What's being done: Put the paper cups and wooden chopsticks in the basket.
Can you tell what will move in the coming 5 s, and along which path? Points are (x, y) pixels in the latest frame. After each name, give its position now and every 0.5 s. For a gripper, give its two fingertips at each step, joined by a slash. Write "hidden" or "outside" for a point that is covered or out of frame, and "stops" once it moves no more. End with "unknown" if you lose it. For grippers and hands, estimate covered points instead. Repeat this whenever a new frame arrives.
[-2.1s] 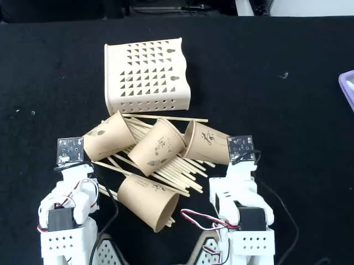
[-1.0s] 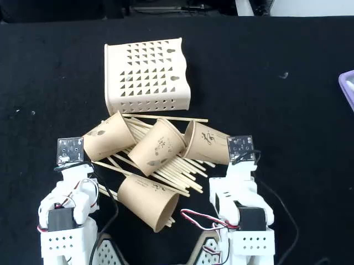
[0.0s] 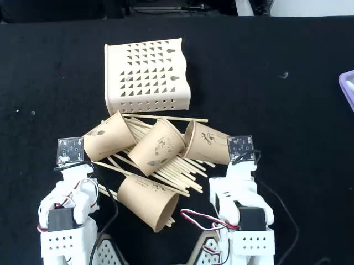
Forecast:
beige plastic basket: (147, 76) (147, 76) (147, 76) (147, 76) (147, 76) (147, 76) (147, 76) (145, 76) (142, 76) (131, 72) (113, 65)
left gripper: (83, 185)/(90, 185) (75, 183)/(82, 182) (66, 181)/(74, 180) (45, 141)/(62, 137) (34, 105)/(57, 100) (63, 86)/(84, 83) (87, 76)/(109, 75) (100, 75)/(114, 74) (99, 74)/(107, 73) (83, 72)/(93, 70) (60, 68)/(76, 65)
right gripper: (226, 179)/(232, 179) (225, 179)/(232, 179) (225, 179)/(232, 179) (262, 146)/(275, 146) (282, 115)/(301, 115) (233, 95)/(255, 93) (211, 88)/(235, 85) (210, 94)/(233, 91) (209, 99)/(232, 96) stops

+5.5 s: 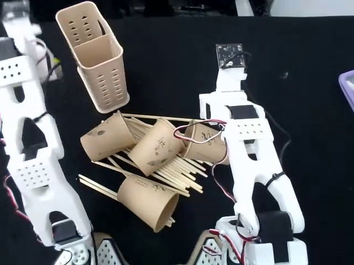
beige plastic basket: (96, 58) (96, 58) (95, 59) (122, 73) (145, 85) (149, 90) (154, 94) (158, 97) (160, 98) (166, 95) (172, 86)
left gripper: (38, 65)/(59, 61) (60, 47)/(79, 42) (79, 60)/(87, 57) (103, 73)/(110, 73) (124, 85)/(129, 87) (128, 88)/(133, 91) (132, 92)/(137, 95) (136, 95)/(140, 98) (139, 96)/(143, 99) (138, 90)/(146, 93) (120, 72)/(143, 74)
right gripper: (208, 102)/(231, 99) (208, 102)/(231, 99) (208, 102)/(231, 99) (216, 96)/(245, 95) (222, 91)/(256, 91) (218, 88)/(258, 86) (215, 84)/(260, 81) (206, 81)/(253, 76) (187, 77)/(220, 72) (201, 73)/(215, 73) (211, 73)/(219, 73)

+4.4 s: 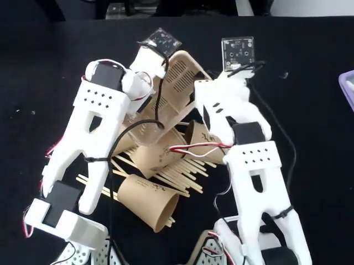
beige plastic basket: (165, 97) (171, 88) (172, 78) (170, 78) (167, 79) (163, 88) (158, 100) (155, 94) (157, 77) (151, 73) (144, 75)
left gripper: (142, 95)/(147, 98) (119, 68)/(142, 71) (125, 85)/(145, 88) (126, 85)/(141, 87) (125, 82)/(134, 83) (124, 83)/(130, 84) (121, 88)/(129, 89) (120, 83)/(127, 85) (114, 67)/(124, 67) (108, 60)/(117, 59) (106, 62)/(112, 62)
right gripper: (199, 73)/(215, 73) (211, 73)/(219, 73) (214, 76)/(220, 75) (213, 80)/(219, 79) (211, 85)/(218, 84) (207, 93)/(213, 92) (200, 105)/(206, 103) (197, 97)/(203, 95) (196, 72)/(207, 70) (197, 61)/(214, 57) (198, 60)/(223, 57)

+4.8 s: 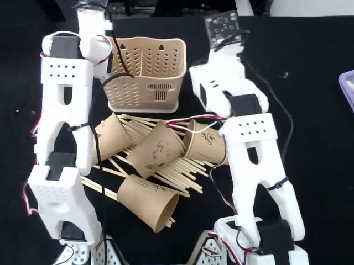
beige plastic basket: (143, 75) (144, 76) (144, 76) (150, 79) (157, 84) (159, 77) (159, 73) stops
left gripper: (106, 61)/(112, 61) (106, 63)/(113, 63) (107, 64)/(113, 63) (112, 68)/(118, 68) (115, 74)/(129, 75) (109, 58)/(128, 58) (92, 47)/(116, 47) (72, 82)/(94, 80) (70, 129)/(93, 125) (75, 145)/(98, 141) (75, 145)/(98, 142)
right gripper: (197, 61)/(219, 56) (198, 60)/(228, 57) (177, 58)/(207, 54) (187, 75)/(197, 73) (192, 82)/(202, 79) (194, 65)/(214, 63) (198, 69)/(225, 65) (200, 101)/(225, 96) (192, 119)/(212, 113) (195, 126)/(206, 122) (217, 133)/(224, 131)

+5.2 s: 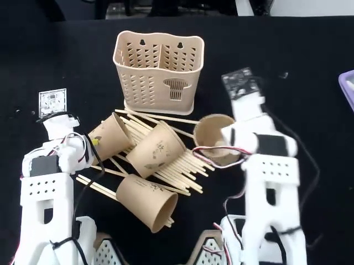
brown paper cup: (218, 139) (214, 90) (187, 51) (183, 47) (179, 57) (179, 60) stops
brown paper cup: (156, 150) (155, 149) (155, 149) (155, 149) (155, 149) (155, 149) (153, 148) (150, 146) (149, 146) (148, 133) (151, 127)
brown paper cup: (106, 139) (106, 139) (106, 139) (106, 139) (106, 139) (106, 139) (106, 139) (105, 138) (105, 138) (81, 131) (86, 130)
right gripper: (228, 136)/(235, 133) (233, 81)/(242, 80) (207, 40)/(217, 39) (201, 37)/(210, 36) (197, 37)/(212, 35) (185, 65)/(207, 58) (173, 94)/(195, 84) (162, 121)/(181, 110) (154, 139)/(168, 127) (165, 153)/(180, 140) (162, 152)/(180, 138)

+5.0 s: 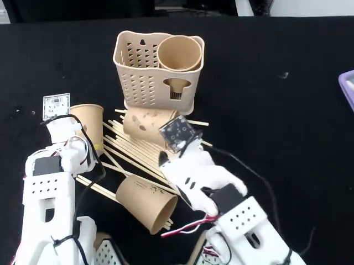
brown paper cup: (151, 127) (150, 129) (155, 127) (210, 120) (278, 128) (265, 139) (265, 140) (266, 135) (257, 73) (233, 51) (207, 43)
left gripper: (76, 150)/(99, 147) (77, 150)/(100, 148) (77, 150)/(100, 148) (77, 150)/(100, 148) (77, 150)/(100, 148) (76, 149)/(99, 147) (73, 144)/(96, 141) (67, 139)/(92, 136) stops
right gripper: (162, 152)/(180, 138) (156, 147)/(176, 134) (154, 145)/(163, 140) (209, 145)/(215, 141) (271, 147)/(278, 146) (264, 150)/(271, 148) (262, 150)/(269, 148) (261, 141)/(268, 139) (243, 90)/(250, 86) (219, 70)/(226, 66) (194, 61)/(200, 56)

